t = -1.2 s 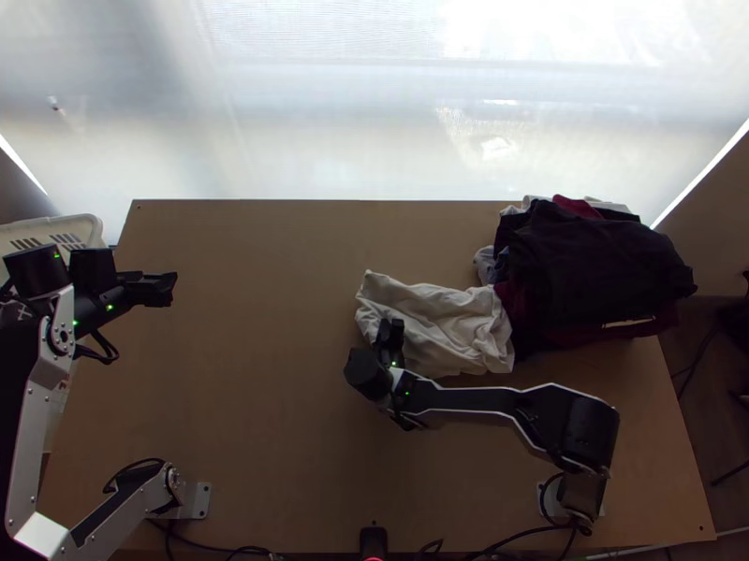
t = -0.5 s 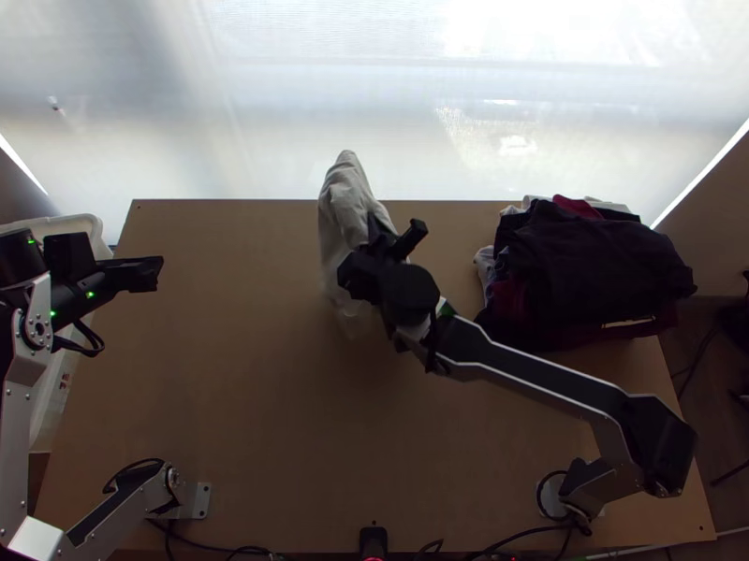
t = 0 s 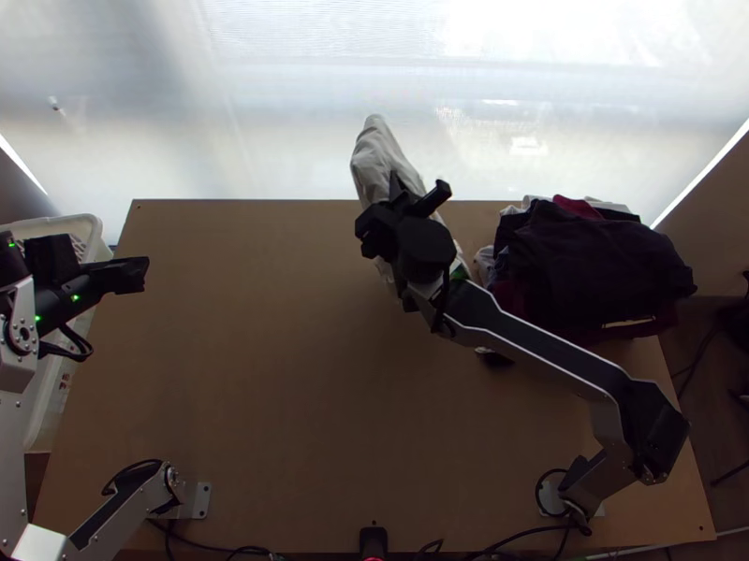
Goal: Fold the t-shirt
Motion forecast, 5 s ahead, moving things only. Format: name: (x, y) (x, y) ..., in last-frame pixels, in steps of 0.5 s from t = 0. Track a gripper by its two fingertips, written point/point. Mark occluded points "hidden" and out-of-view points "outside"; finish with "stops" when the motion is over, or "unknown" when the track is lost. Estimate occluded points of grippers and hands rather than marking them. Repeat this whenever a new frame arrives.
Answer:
cream t-shirt: (405, 217) (438, 204) (475, 197) (519, 203) (562, 208) (599, 232) (622, 249) (632, 253) stops
dark navy garment: (597, 265) (597, 265) (597, 265) (597, 265) (597, 265) (603, 268) (612, 273) stops
robot's left gripper: (113, 267)/(151, 262) (110, 271)/(148, 265) (110, 275)/(153, 268) (111, 278)/(154, 271) (115, 277)/(158, 272) (121, 277)/(165, 274) (127, 280)/(173, 280) (130, 281)/(176, 283) (125, 283)/(172, 286) (118, 286)/(166, 288) (115, 295)/(163, 296)
robot's right gripper: (385, 173)/(387, 171) (429, 142)/(431, 141) (476, 137)/(479, 136) (542, 127)/(545, 126) (623, 153)/(626, 152) (687, 208)/(690, 208) (694, 260)/(711, 259) (715, 266)/outside outside outside (669, 183)/(669, 183)

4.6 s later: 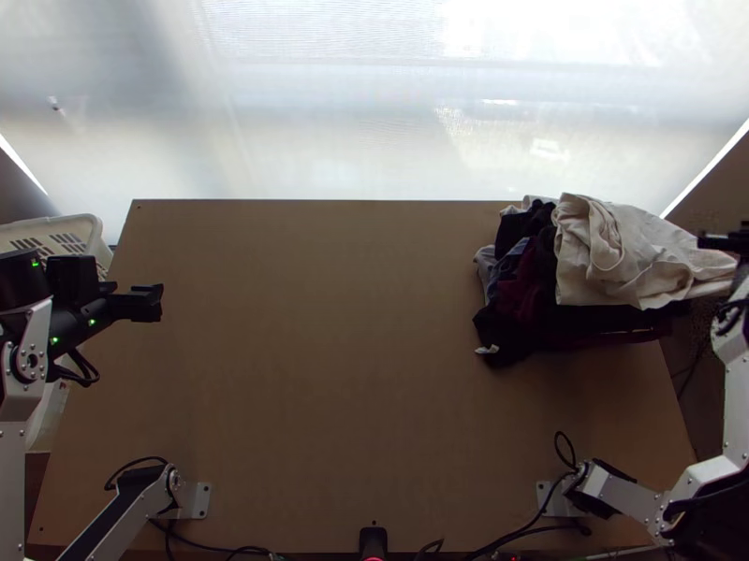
cream t-shirt: (634, 254) (634, 254) (617, 273) (607, 281) (609, 294) (615, 309) (633, 364) (655, 437) (658, 446) stops
dark navy garment: (616, 275) (616, 275) (605, 291) (599, 299) (600, 305) (604, 315) (608, 354) (612, 404) (616, 409) stops
maroon shirt with white logo: (585, 284) (585, 284) (578, 287) (574, 288) (574, 291) (576, 297) (576, 310) (575, 324) stops
robot's left gripper: (118, 287)/(166, 289) (112, 298)/(160, 299) (107, 310)/(155, 310) (102, 312)/(150, 312) (98, 312)/(148, 312) (98, 317)/(149, 318) (95, 324)/(146, 325) (124, 332)/(173, 336) (141, 341)/(189, 351) (158, 338)/(204, 353) (165, 345)/(208, 361)
robot's right gripper: outside (643, 195)/(643, 195) (579, 247)/(579, 247) (563, 262)/(566, 261) (566, 239)/(616, 225) (591, 231)/(645, 217) (588, 232)/(635, 220) (607, 261)/(671, 256) (592, 316)/(651, 315) (562, 341)/(616, 335) (533, 355)/(580, 338)

